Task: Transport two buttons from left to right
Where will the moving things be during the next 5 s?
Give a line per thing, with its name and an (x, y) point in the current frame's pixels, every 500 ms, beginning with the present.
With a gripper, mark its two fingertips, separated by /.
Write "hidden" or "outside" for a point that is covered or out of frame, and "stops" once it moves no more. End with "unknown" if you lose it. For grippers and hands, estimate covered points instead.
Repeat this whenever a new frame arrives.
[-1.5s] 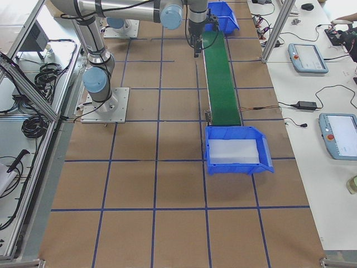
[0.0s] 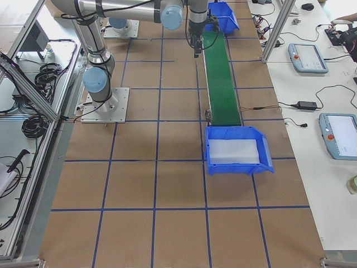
red-capped push button: hidden hidden hidden hidden hidden hidden hidden (224, 10) (222, 11) (219, 12) (219, 17)
robot's left gripper: outside/(216, 3) (221, 4)/(222, 11) (224, 11)/(225, 18) (225, 14)/(226, 20) (225, 18)/(226, 24) (225, 19)/(225, 24) (227, 16)/(227, 19) (226, 2)/(226, 5) outside (220, 4)/(221, 8) (221, 16)/(221, 20)

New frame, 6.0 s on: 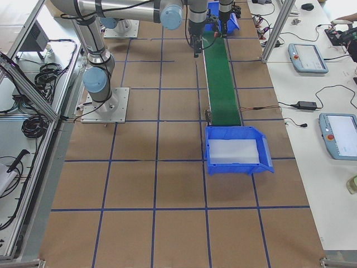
red-capped push button: (221, 35) (221, 38) (222, 41) (222, 42) (222, 44) (222, 45) (222, 46) (222, 48) (222, 49) (223, 51) (223, 52)
robot's left gripper: (223, 33)/(223, 37) (224, 31)/(226, 39) (222, 14)/(224, 22) outside/(217, 1) outside/(216, 0) outside outside/(213, 3) (219, 6)/(213, 12) (217, 13)/(212, 17) (216, 16)/(212, 20) (213, 18)/(209, 21)

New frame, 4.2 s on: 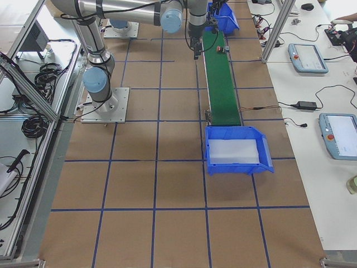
red-capped push button: (223, 50) (223, 51) (224, 53) (224, 54) (224, 56) (225, 57) (225, 58) (225, 59) (226, 61) stops
robot's left gripper: (217, 15)/(212, 18) (215, 17)/(210, 21) (212, 18)/(208, 22) (211, 20)/(207, 23) (211, 21)/(207, 24) (211, 22)/(209, 24) (212, 18)/(210, 20) (213, 11)/(211, 13) (214, 3)/(213, 6) (216, 4)/(215, 7) (219, 17)/(218, 19)
robot's right gripper: (192, 48)/(196, 59) (193, 48)/(196, 59) (193, 48)/(196, 59) (195, 47)/(198, 59) (203, 49)/(204, 61) (217, 54)/(216, 66) (226, 52)/(227, 64) (228, 53)/(229, 64) (225, 55)/(226, 65) (225, 57)/(226, 66) (225, 61)/(226, 65)

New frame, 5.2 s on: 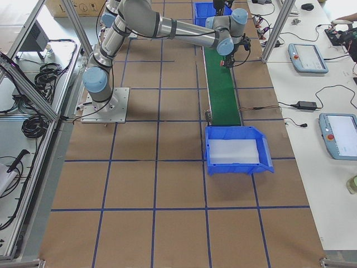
red-capped push button: (226, 64) (231, 82) (235, 100) (235, 121) (235, 139) (235, 144) (234, 148) (234, 150) (233, 152) stops
yellow-capped push button: hidden hidden (219, 33) (220, 35) (221, 36) (221, 37) (221, 39) (222, 40) (222, 41) stops
robot's left gripper: (220, 24)/(219, 27) (219, 31)/(217, 34) (220, 22)/(216, 30) (221, 14)/(217, 22) (220, 5)/(216, 13) outside/(211, 7) outside outside outside/(208, 2) stops
robot's right gripper: (226, 63)/(227, 67) (232, 76)/(234, 81) (235, 102)/(238, 107) (233, 127)/(236, 134) (235, 138)/(238, 145) (234, 143)/(237, 149) (233, 146)/(236, 152) (232, 149)/(235, 155) (232, 152)/(234, 158) (231, 151)/(234, 158) (231, 148)/(235, 158)

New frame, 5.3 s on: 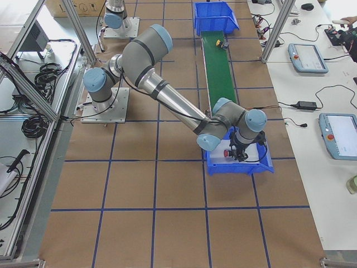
yellow-capped push button: (222, 44) hidden hidden hidden hidden hidden hidden hidden (224, 54) (224, 55) (226, 58)
robot's right gripper: (232, 145)/(238, 158) (239, 124)/(246, 136) (247, 89)/(255, 99) (243, 68)/(249, 77) (238, 60)/(239, 69) (233, 57)/(230, 66) (230, 52)/(227, 60) (230, 50)/(226, 58) (230, 50)/(227, 58) (230, 52)/(227, 60) (229, 56)/(227, 61)

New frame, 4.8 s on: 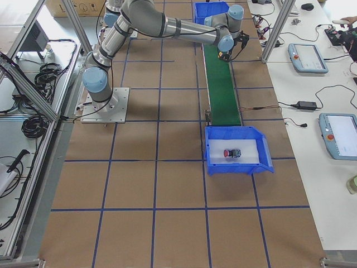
yellow-capped push button: (224, 56) (228, 60) (232, 65) (234, 84) (236, 106) (238, 126) (240, 135) (241, 143) (242, 149) stops
robot's right gripper: (230, 54)/(227, 62) (228, 57)/(227, 61) (234, 63)/(234, 67) (242, 83)/(244, 88) (243, 105)/(246, 111) (242, 122)/(246, 129) (246, 134)/(249, 141) (246, 141)/(250, 148) (246, 144)/(249, 151) stops

